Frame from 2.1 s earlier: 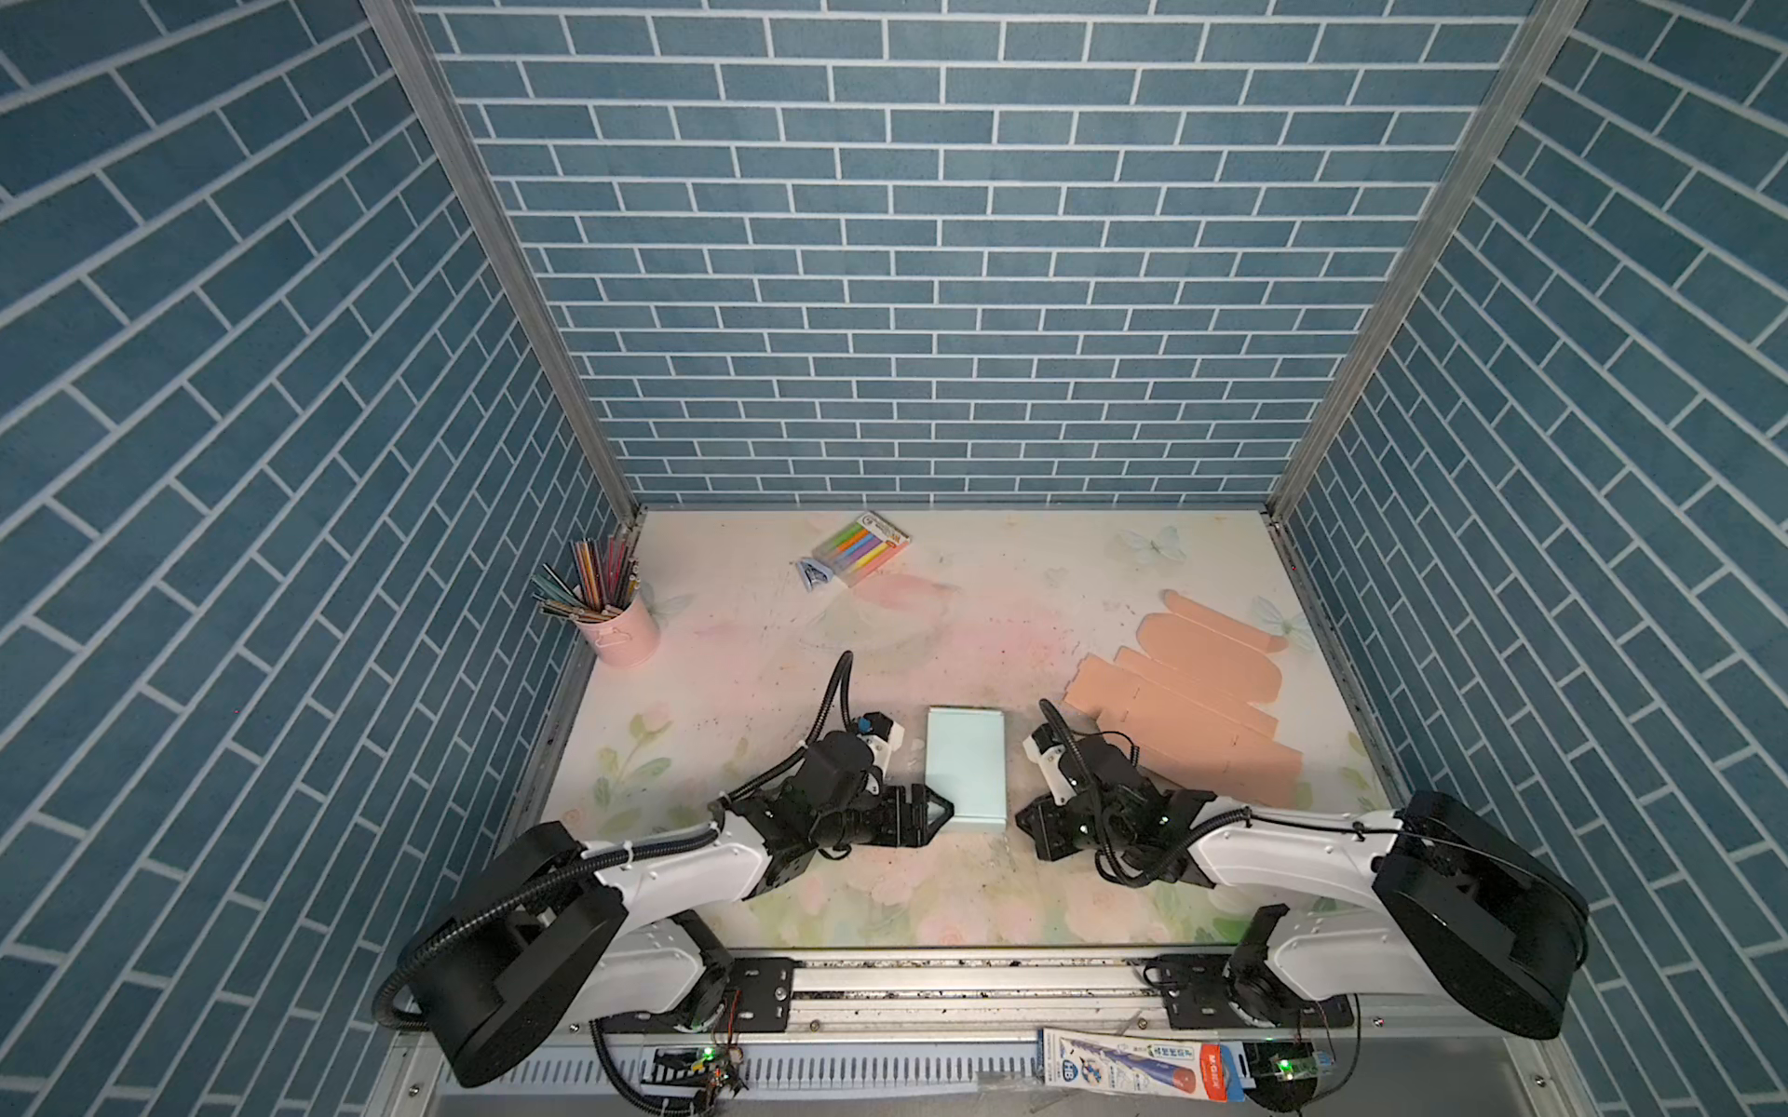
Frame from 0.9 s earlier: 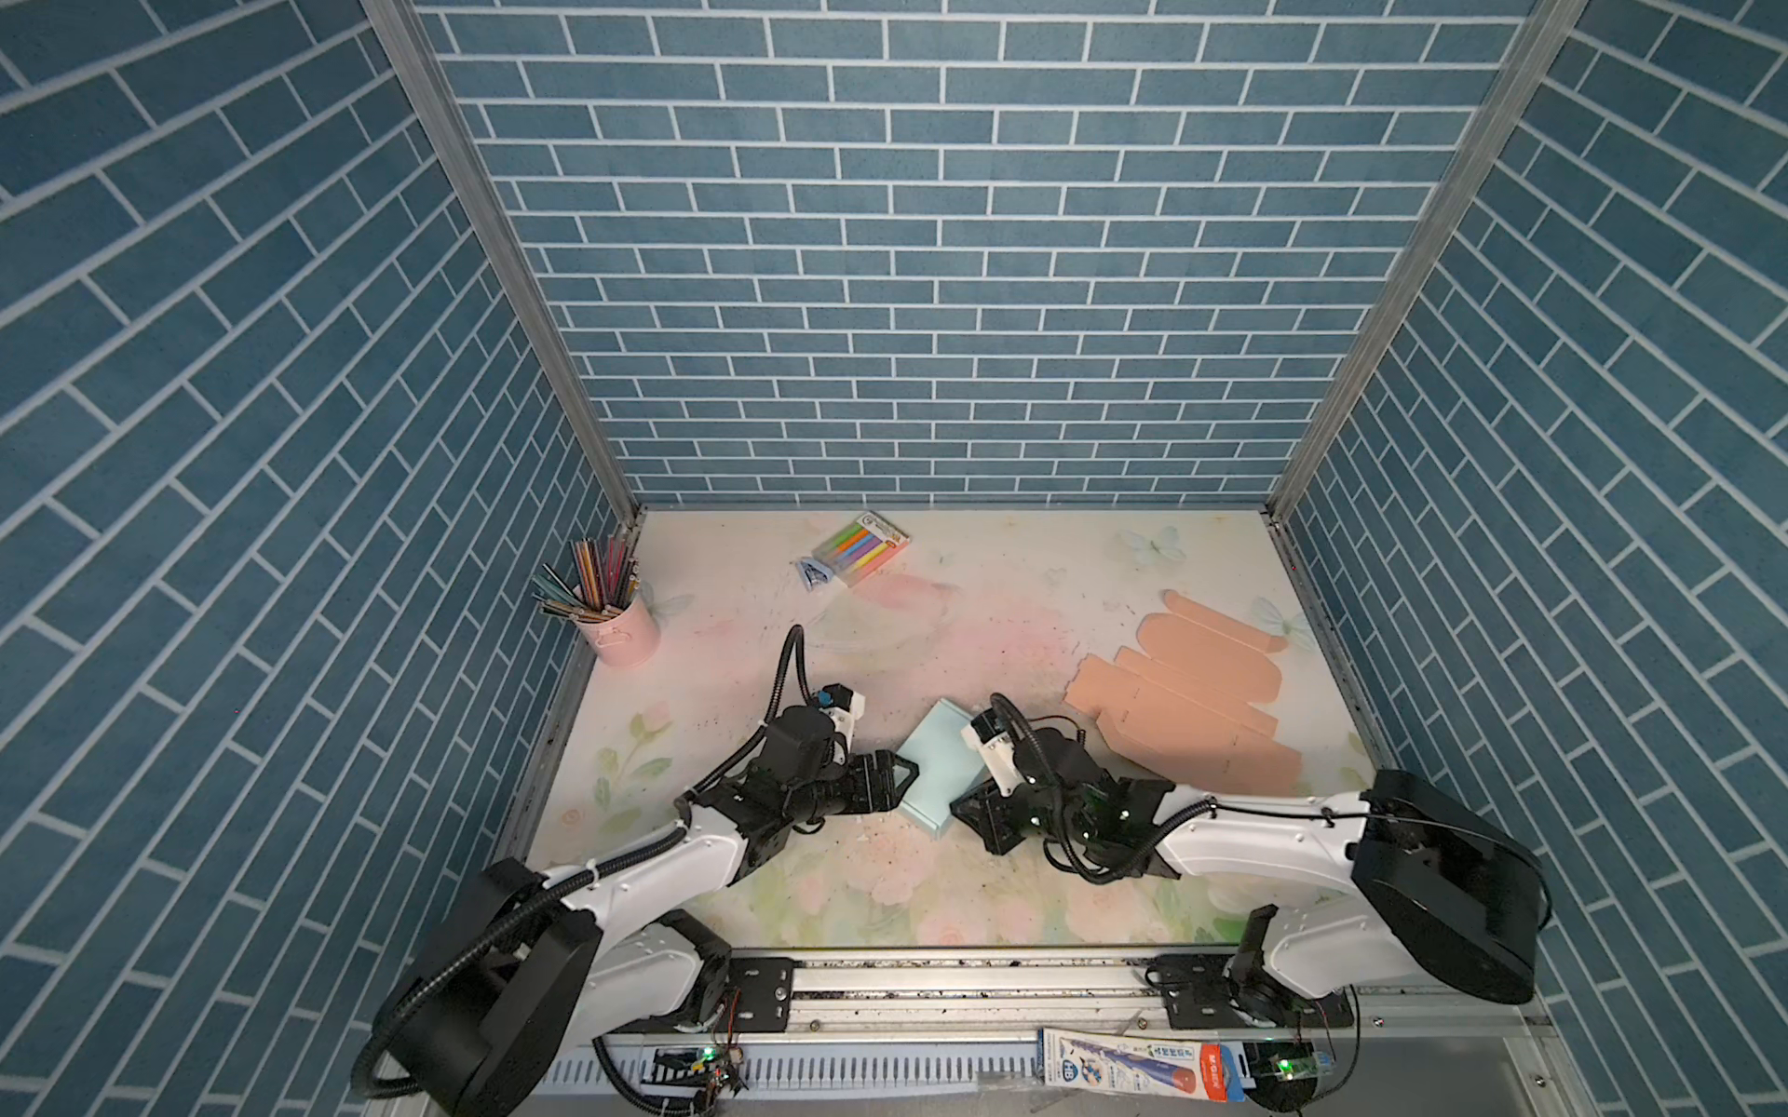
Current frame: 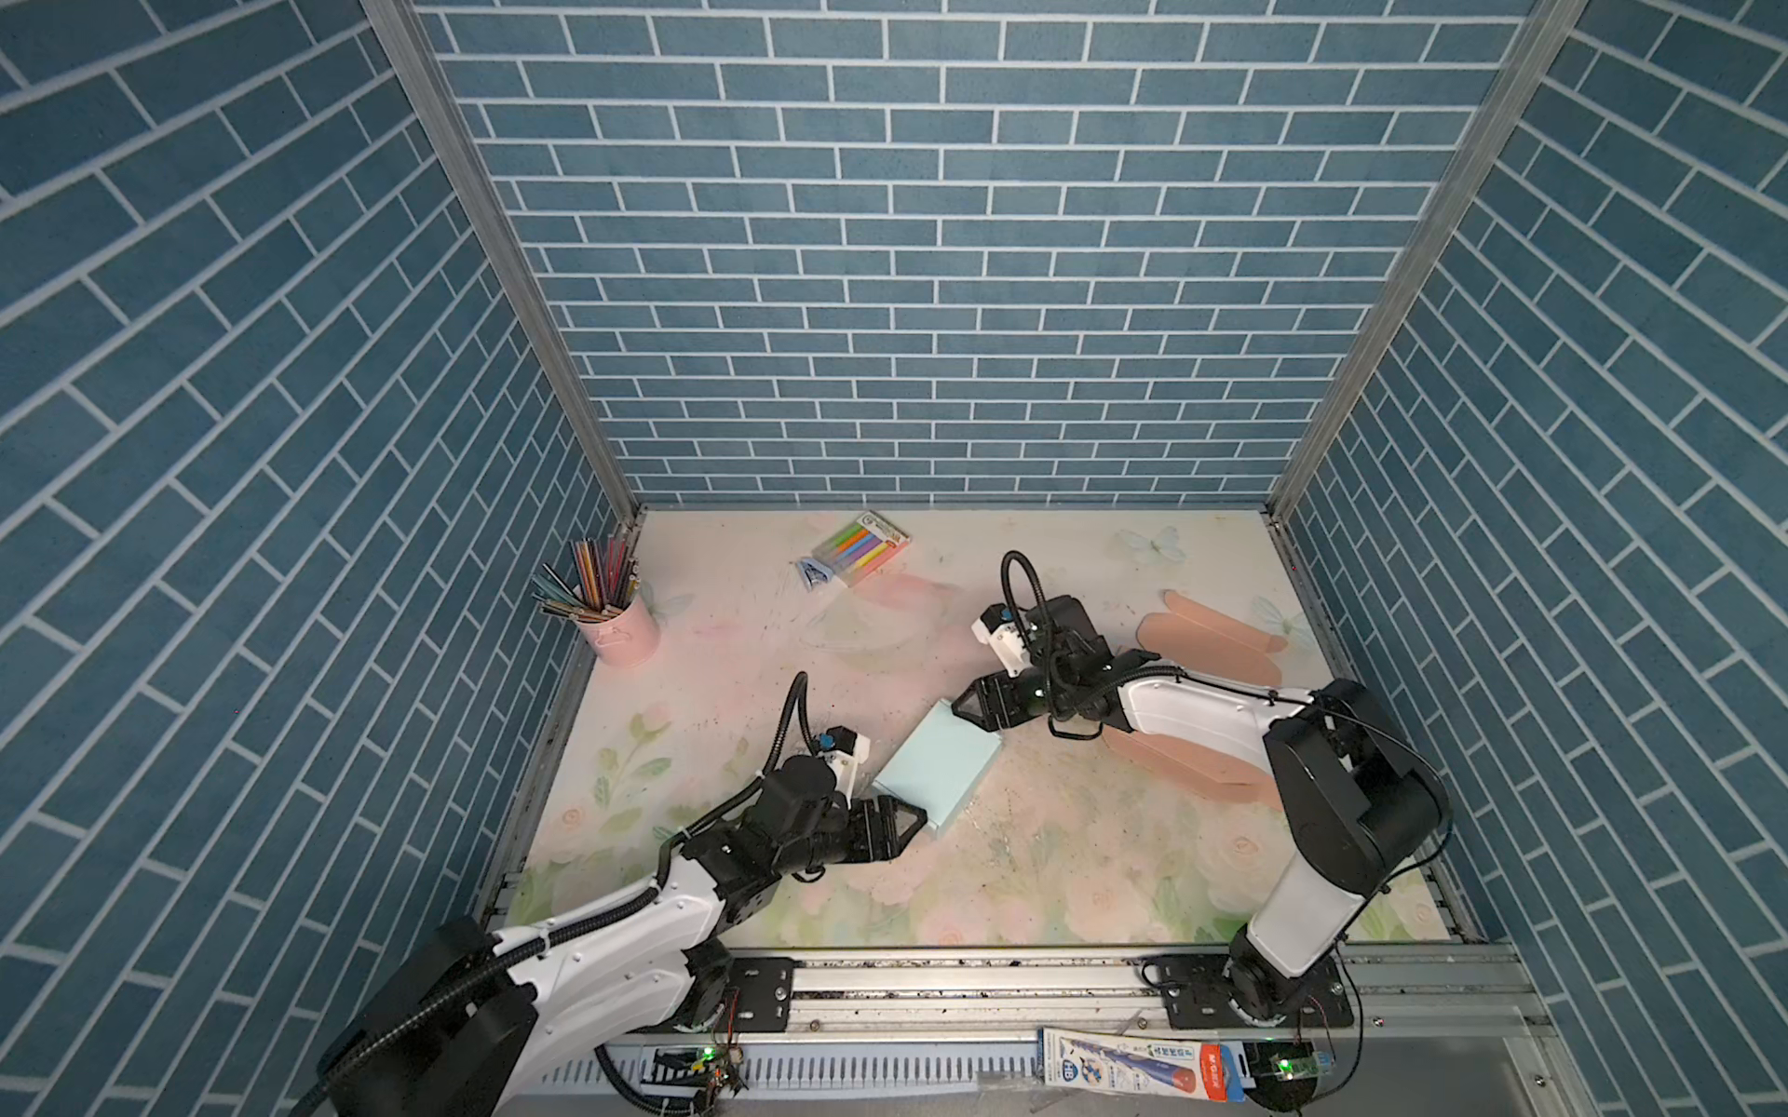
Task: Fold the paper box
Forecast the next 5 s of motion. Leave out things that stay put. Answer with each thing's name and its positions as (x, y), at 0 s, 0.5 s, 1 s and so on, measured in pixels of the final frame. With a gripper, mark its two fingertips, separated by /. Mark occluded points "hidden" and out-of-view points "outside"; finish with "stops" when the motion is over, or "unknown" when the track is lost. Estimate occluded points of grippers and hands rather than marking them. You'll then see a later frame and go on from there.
light blue paper box: (939, 762) (936, 762) (939, 733) (942, 704) (950, 642) (956, 614) stops
robot's left gripper: (888, 821)/(926, 818) (894, 810)/(925, 806) (888, 776)/(917, 770) (888, 711)/(915, 704) (903, 648)/(928, 642) (906, 606)/(931, 599) (905, 605)/(936, 595) (890, 611)/(932, 598) (900, 697)/(942, 690) (918, 702)/(961, 702) (915, 707)/(958, 707)
robot's right gripper: (954, 709)/(984, 698) (954, 728)/(980, 719) (969, 739)/(991, 731) (969, 715)/(991, 710) (976, 647)/(998, 646) (974, 624)/(996, 627) (966, 614)/(998, 619) (981, 622)/(1019, 626) (1032, 680)/(1081, 677) (1078, 725)/(1128, 718) (1101, 739)/(1123, 733)

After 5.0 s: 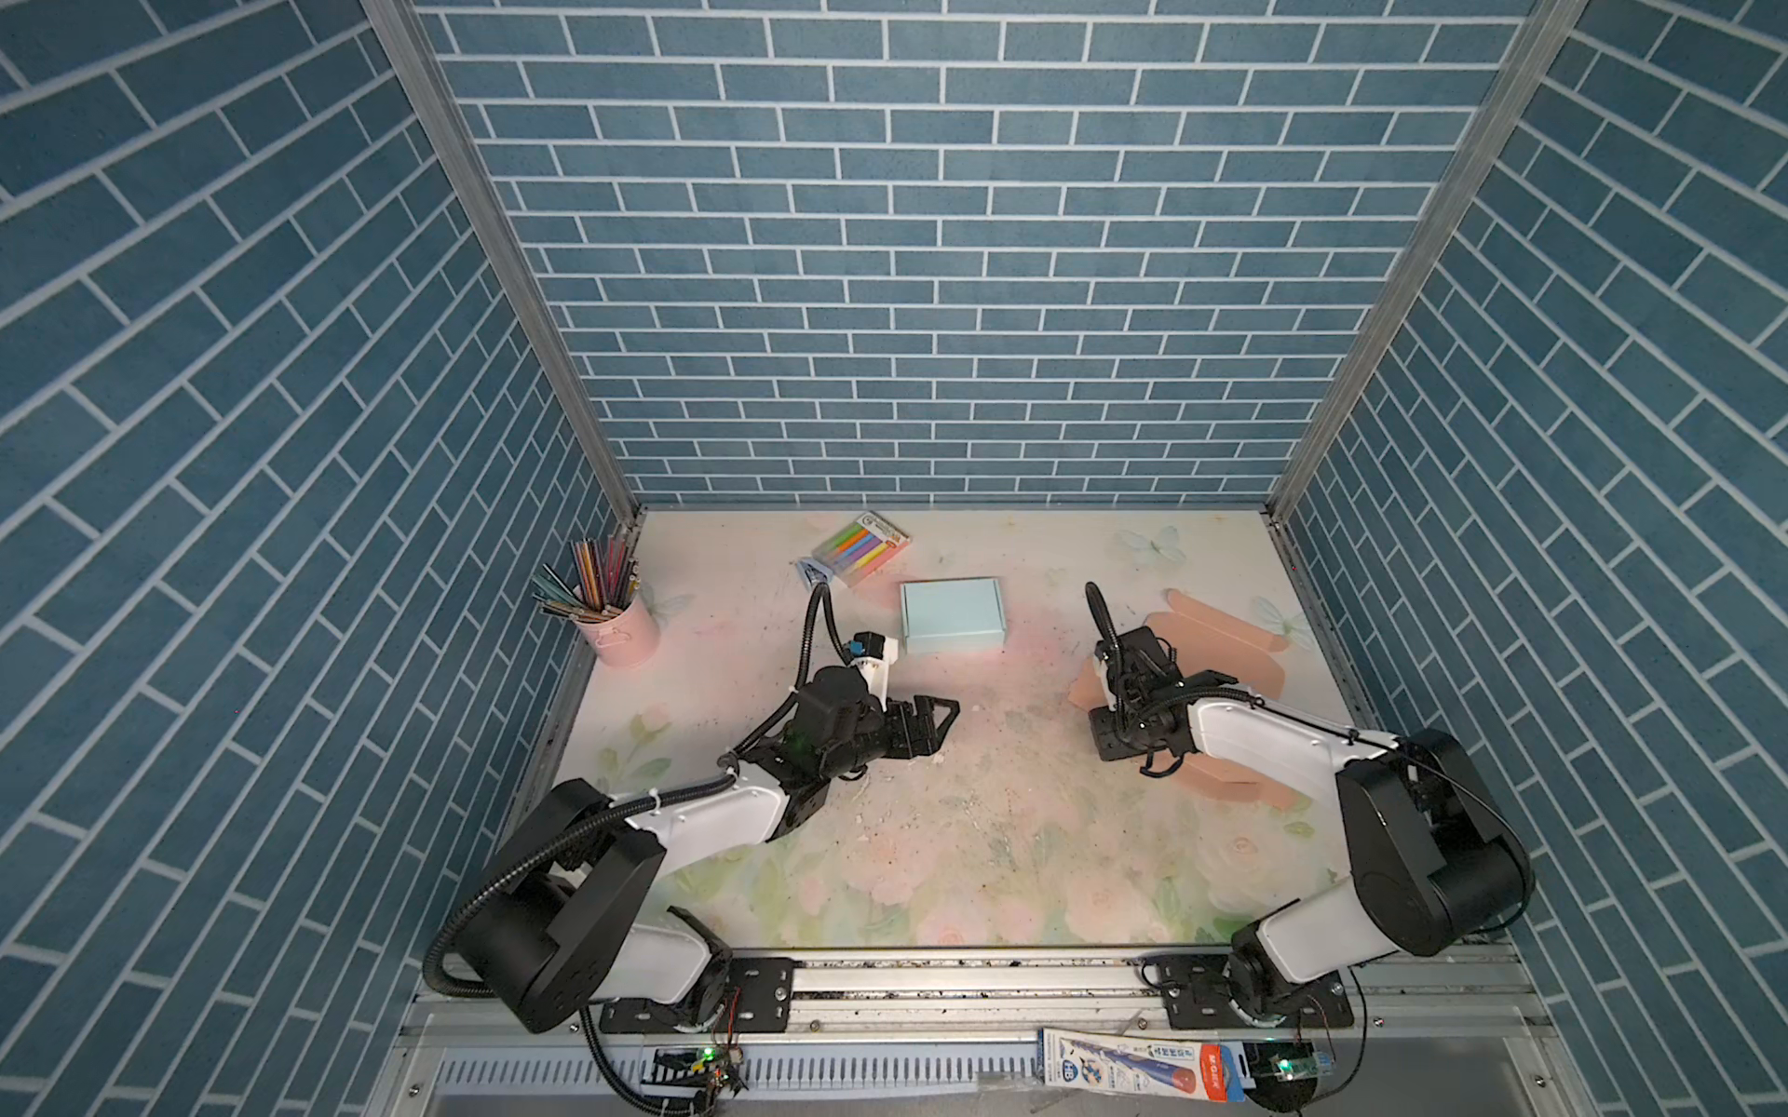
salmon cardboard box blank: (1190, 701) (1191, 697) (1193, 693) (1191, 678) (1163, 648) (1057, 627) (938, 705) (856, 809) stops
robot's left gripper: (915, 707)/(958, 707) (922, 714)/(964, 714) (923, 713)/(967, 714) (917, 715)/(962, 715) (915, 714)/(961, 715) (834, 666)/(875, 655) (792, 649)/(836, 636) (803, 637)/(846, 628) (878, 682)/(913, 679) (924, 649)/(951, 648) (954, 636)/(981, 635)
robot's right gripper: (1101, 739)/(1123, 733) (1104, 739)/(1124, 733) (1115, 730)/(1126, 727) (1124, 718)/(1129, 716) (1136, 692)/(1138, 691) (1058, 655)/(1060, 654) (954, 787)/(955, 785) (951, 871)/(952, 868) (963, 844)/(977, 804) (1002, 789)/(1034, 751) (1065, 710)/(1107, 692)

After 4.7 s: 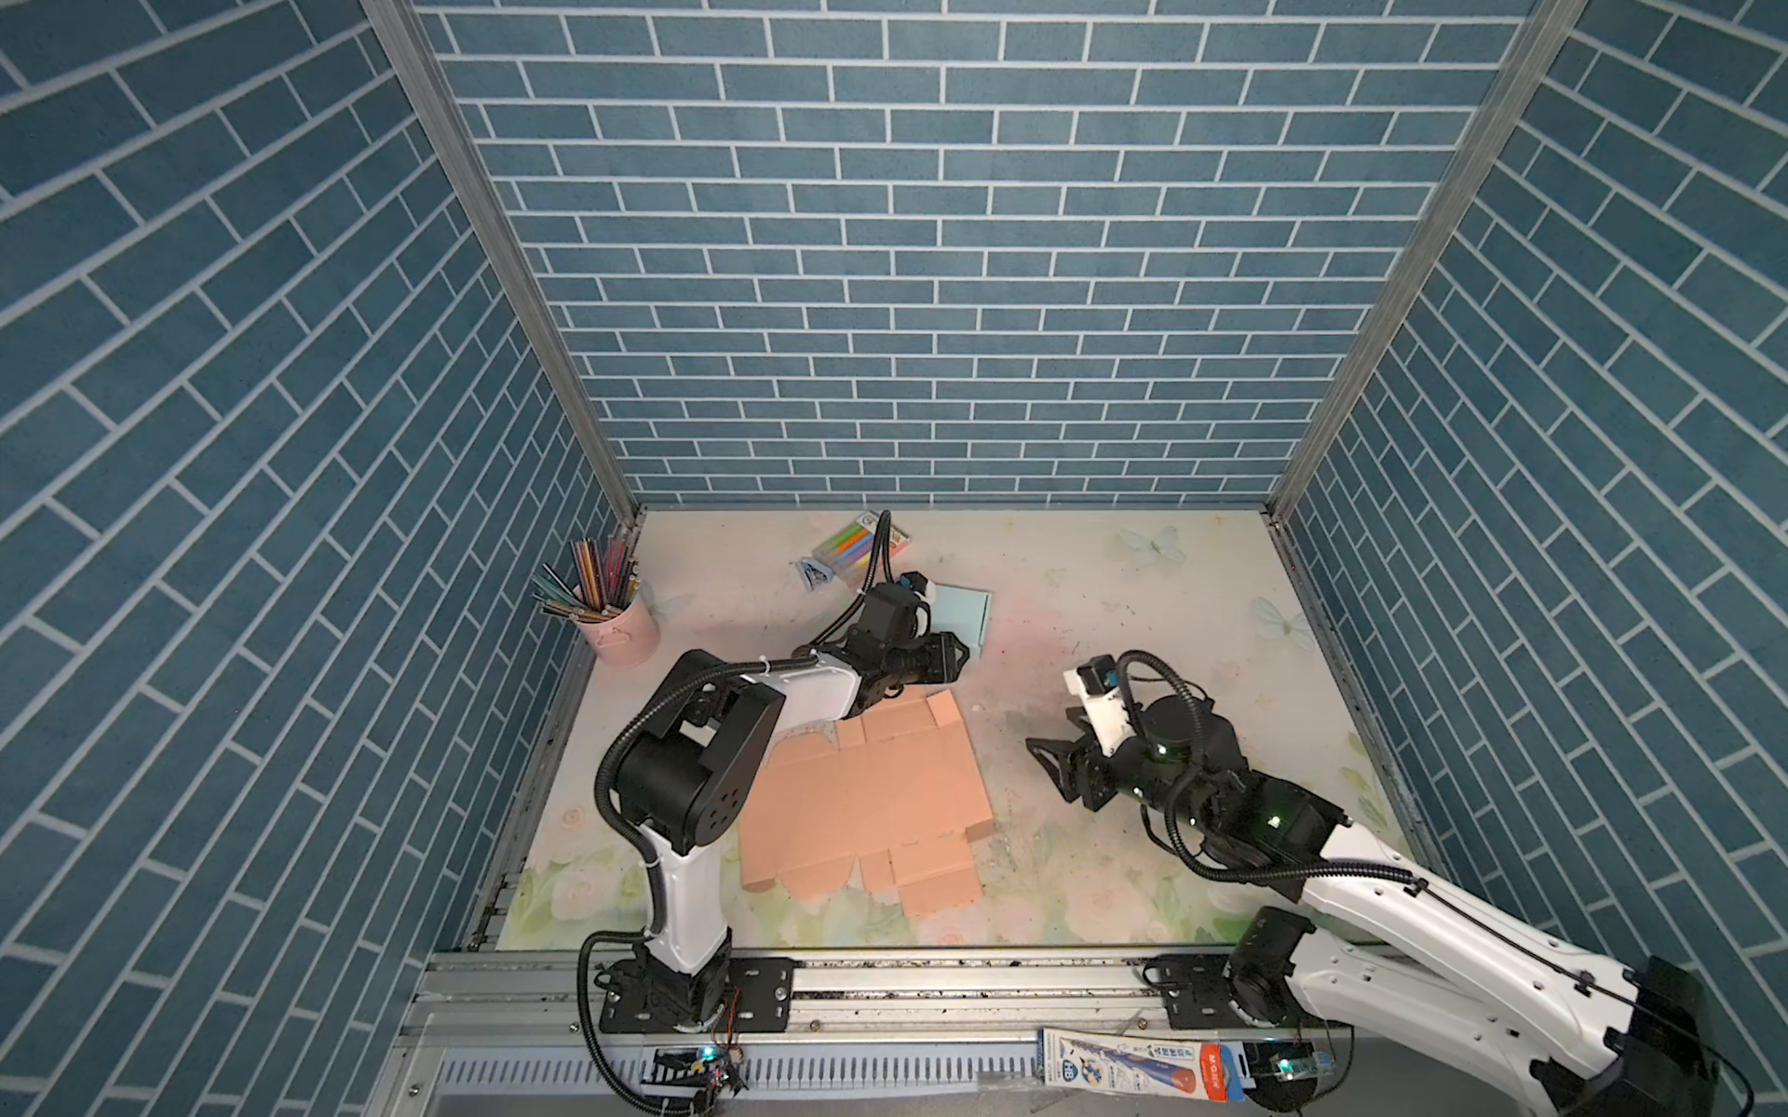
robot's left gripper: (940, 652)/(967, 651) (960, 623)/(987, 621) (942, 638)/(970, 637) (929, 618)/(957, 618) (915, 615)/(943, 614) (906, 625)/(936, 624) (866, 725)/(898, 726) (871, 777)/(894, 776) (873, 793)/(890, 791) stops
robot's right gripper: (1029, 742)/(1067, 714) (1085, 704)/(1129, 688) (1085, 706)/(1130, 691) (1086, 706)/(1131, 691) (1081, 708)/(1126, 694) (1054, 718)/(1105, 703) (997, 753)/(1035, 744) (975, 755)/(1001, 751) (962, 768)/(982, 767) (958, 771)/(967, 771) (973, 768)/(975, 768)

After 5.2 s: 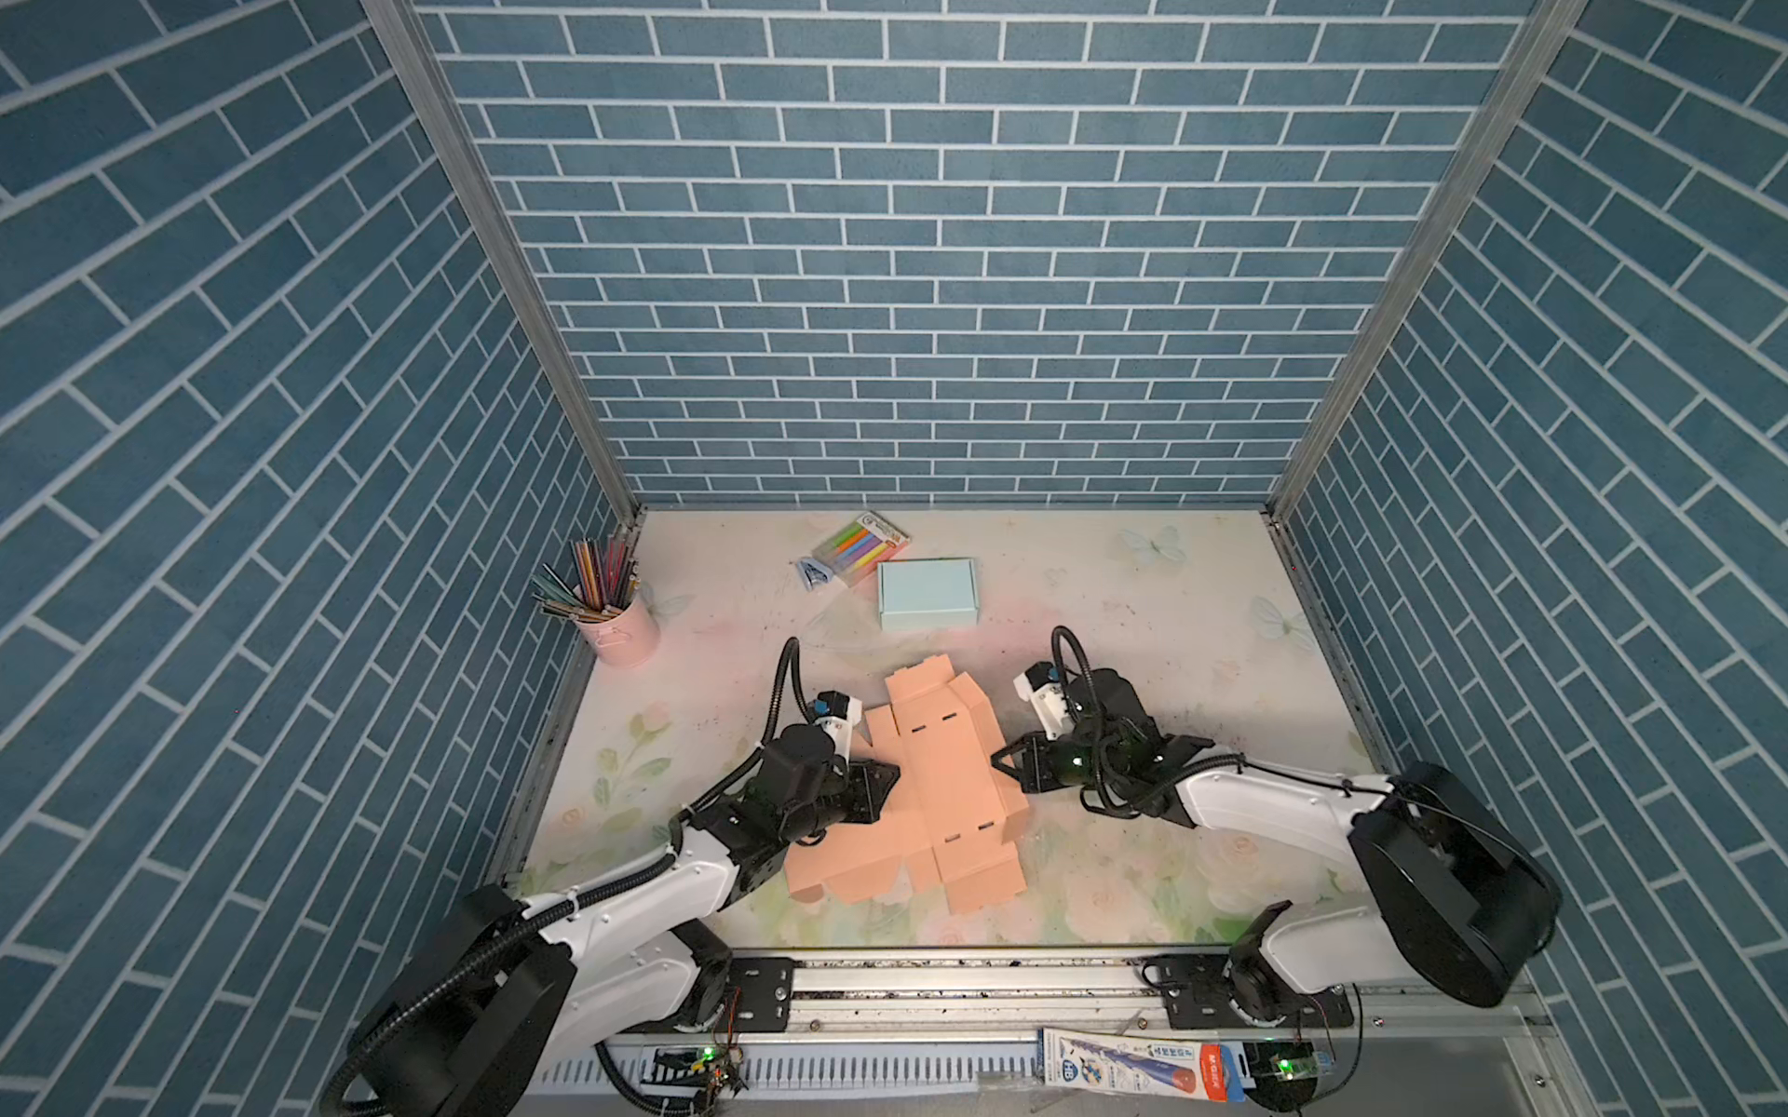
salmon cardboard box blank: (905, 799) (933, 801) (945, 801) (950, 801) (952, 799) (951, 809) (952, 822) (957, 821) (958, 821) (969, 826) (977, 825)
robot's left gripper: (890, 772)/(899, 772) (879, 703)/(880, 703) (907, 704)/(907, 704) (925, 723)/(925, 723) (946, 749)/(946, 749) (927, 722)/(927, 722) (933, 681)/(933, 681) (954, 701)/(954, 701) (922, 702)/(922, 702) (859, 691)/(860, 691) (900, 689)/(901, 689)
robot's right gripper: (995, 760)/(996, 760) (1029, 769)/(1031, 768) (1033, 754)/(1035, 754) (1036, 755)/(1037, 755) (1038, 751)/(1040, 750) (1031, 757)/(1032, 756) (1021, 758)/(1022, 756) (1020, 751)/(1021, 749) (1012, 745)/(1013, 743) stops

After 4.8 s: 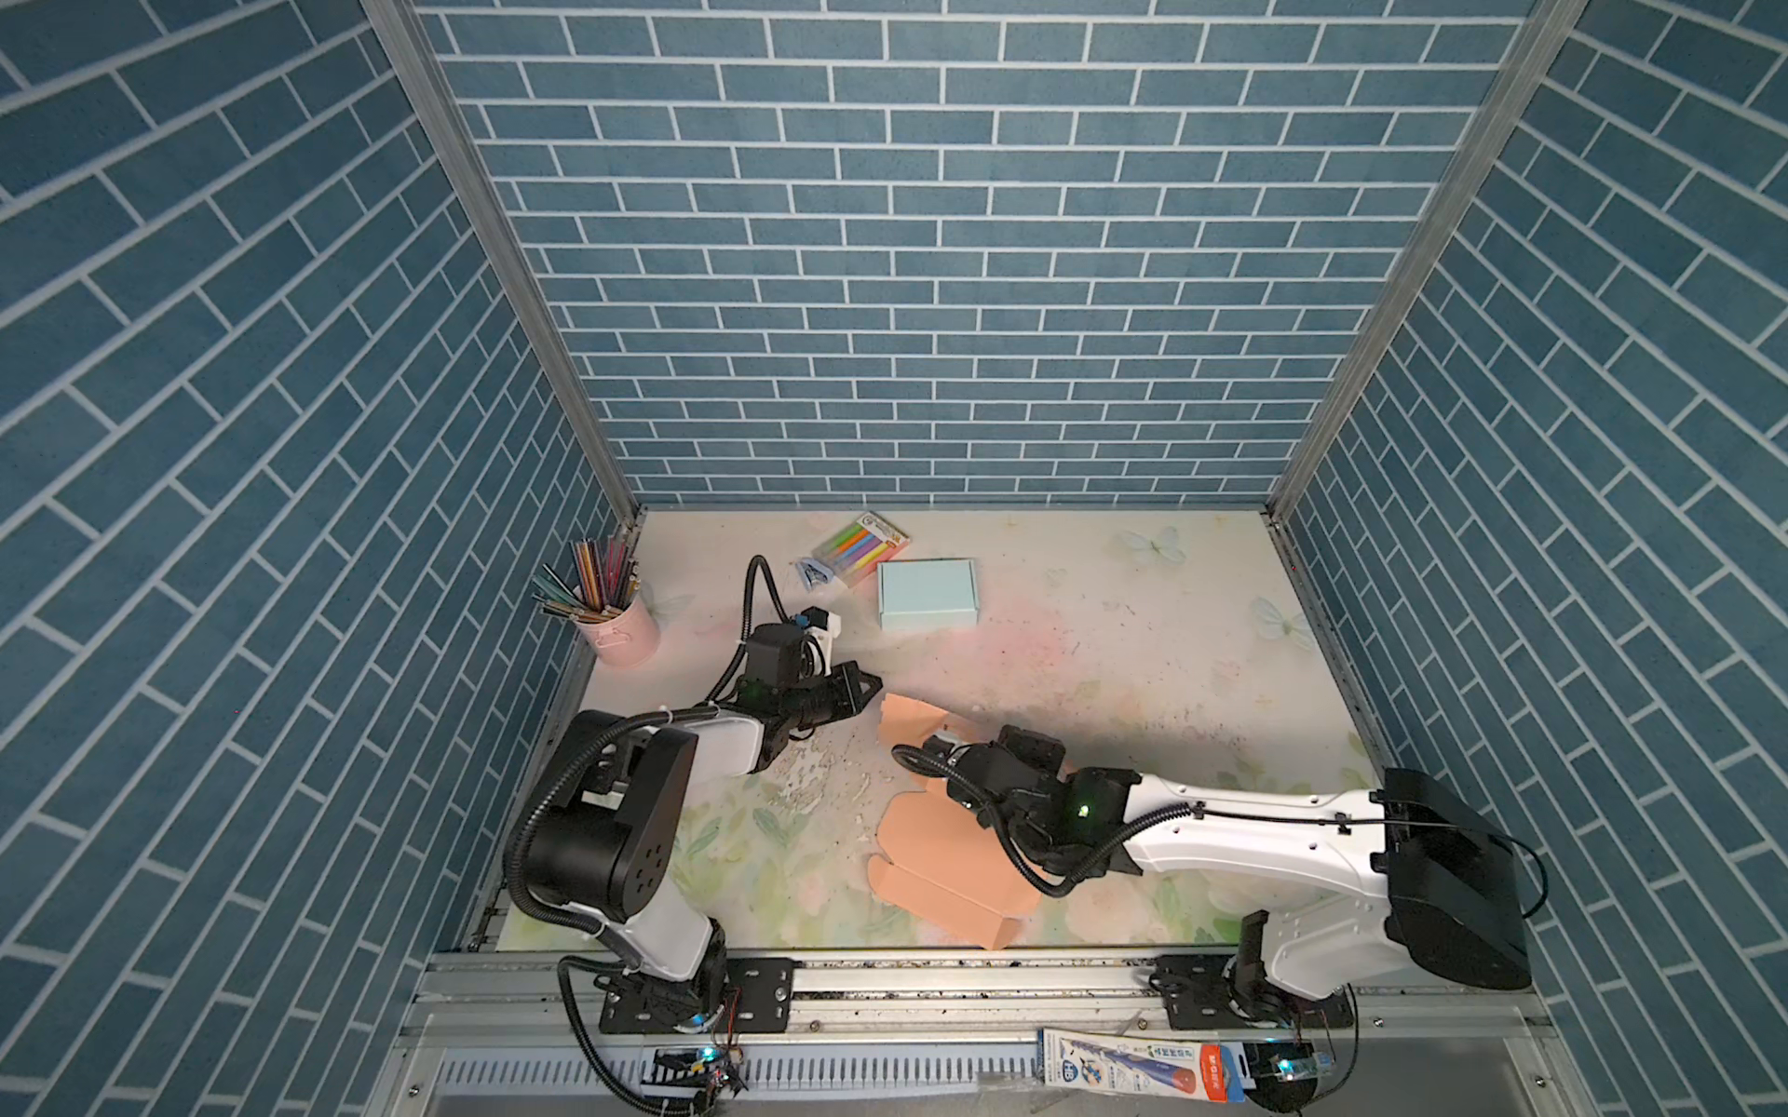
robot's left gripper: (880, 682)/(881, 682) (908, 718)/(909, 718) (907, 765)/(914, 766) (912, 767)/(931, 775) (919, 767)/(939, 781) (929, 767)/(944, 779) (928, 761)/(932, 764) stops
robot's right gripper: (1005, 740)/(1005, 738) (1000, 738)/(1000, 736) (999, 739)/(999, 737) (998, 744)/(998, 743) (995, 751)/(995, 748) (993, 756)/(993, 754) (986, 768)/(987, 759) (987, 765)/(1015, 718) (969, 734)/(996, 715) (950, 746)/(969, 734) (951, 754)/(962, 747)

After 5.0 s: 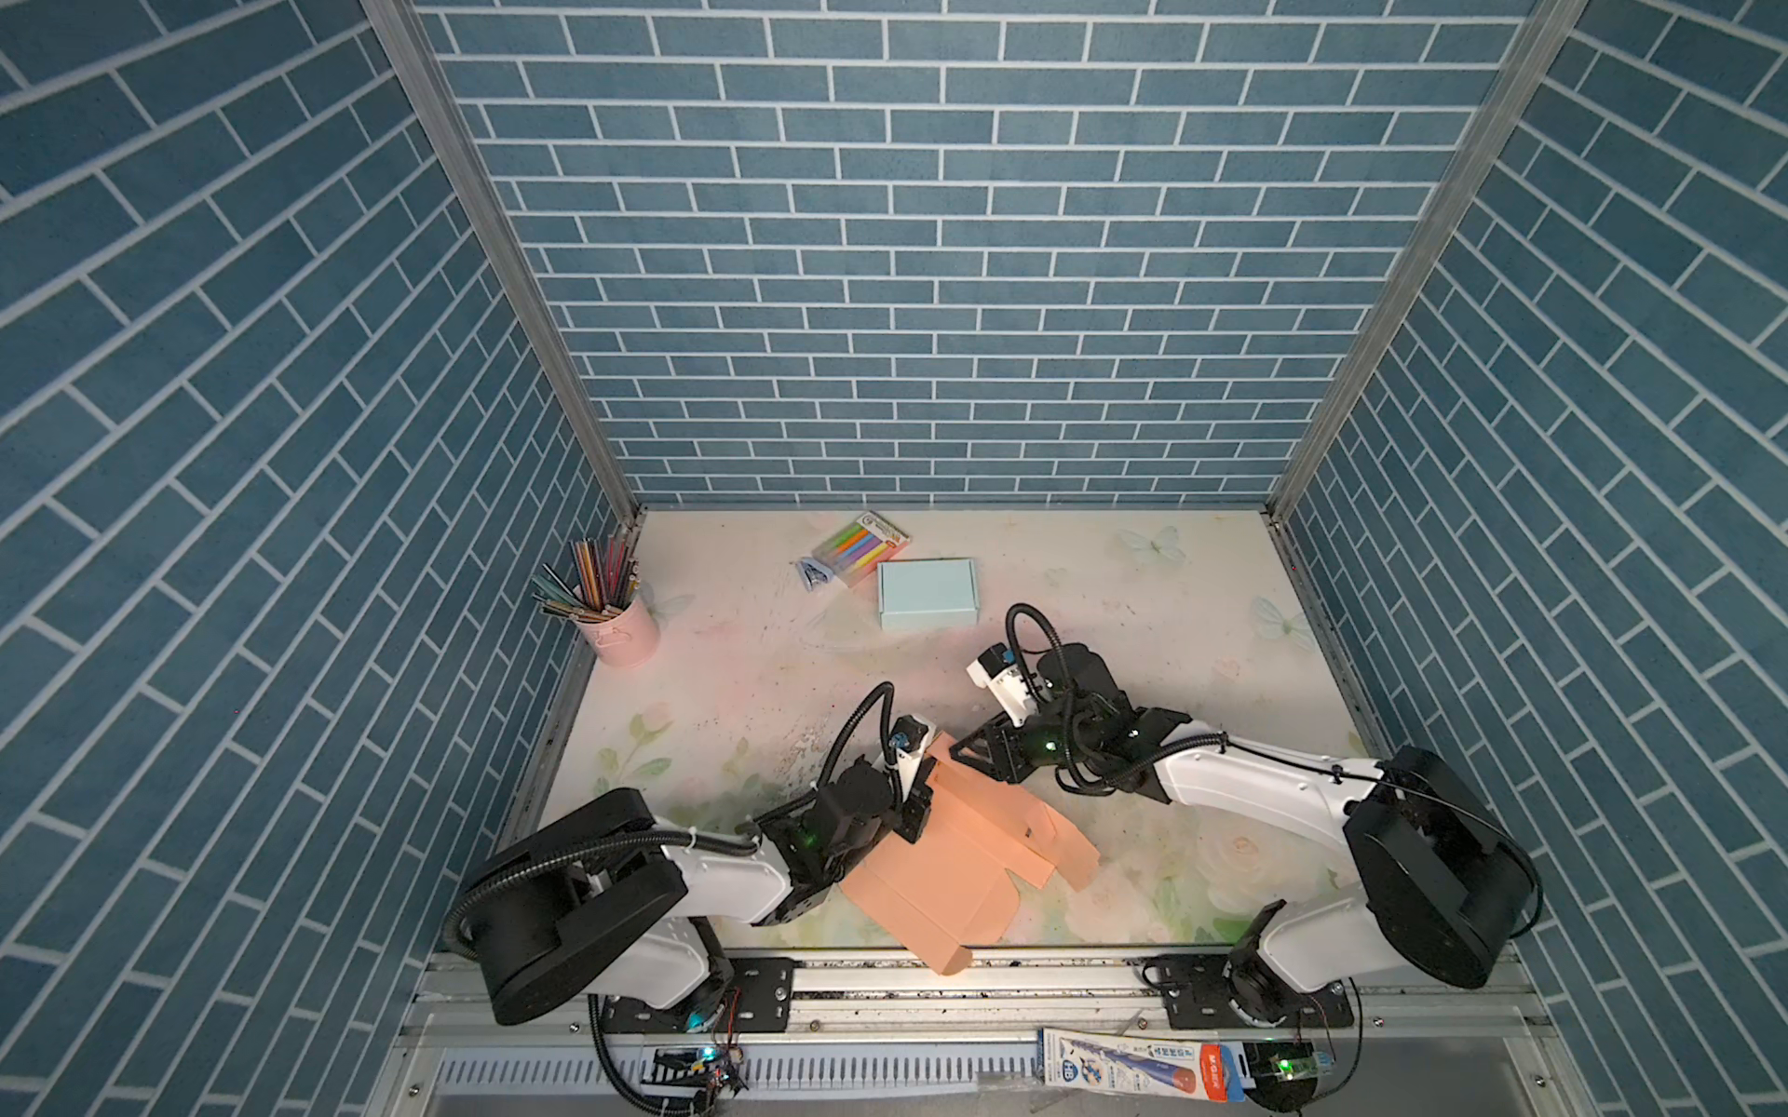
salmon cardboard box blank: (956, 849) (947, 852) (939, 855) (947, 852) (956, 850) (962, 849) (966, 849) (967, 843) (953, 806) (940, 776) (933, 766)
robot's left gripper: (929, 756)/(935, 760) (925, 759)/(930, 763) (920, 762)/(929, 768) (917, 768)/(930, 777) (924, 775)/(928, 778) (925, 772)/(933, 777) (930, 766)/(939, 772) (937, 757)/(940, 759) (897, 727)/(901, 728) (878, 706)/(882, 706) (883, 710)/(887, 710)
robot's right gripper: (951, 754)/(962, 747) (944, 763)/(955, 755) (939, 773)/(950, 765) (940, 773)/(953, 764) (948, 773)/(961, 765) (961, 756)/(975, 748) (960, 762)/(974, 755) (964, 758)/(978, 750) (1028, 720)/(1031, 717) (1020, 731)/(1021, 730) (990, 727)/(991, 726)

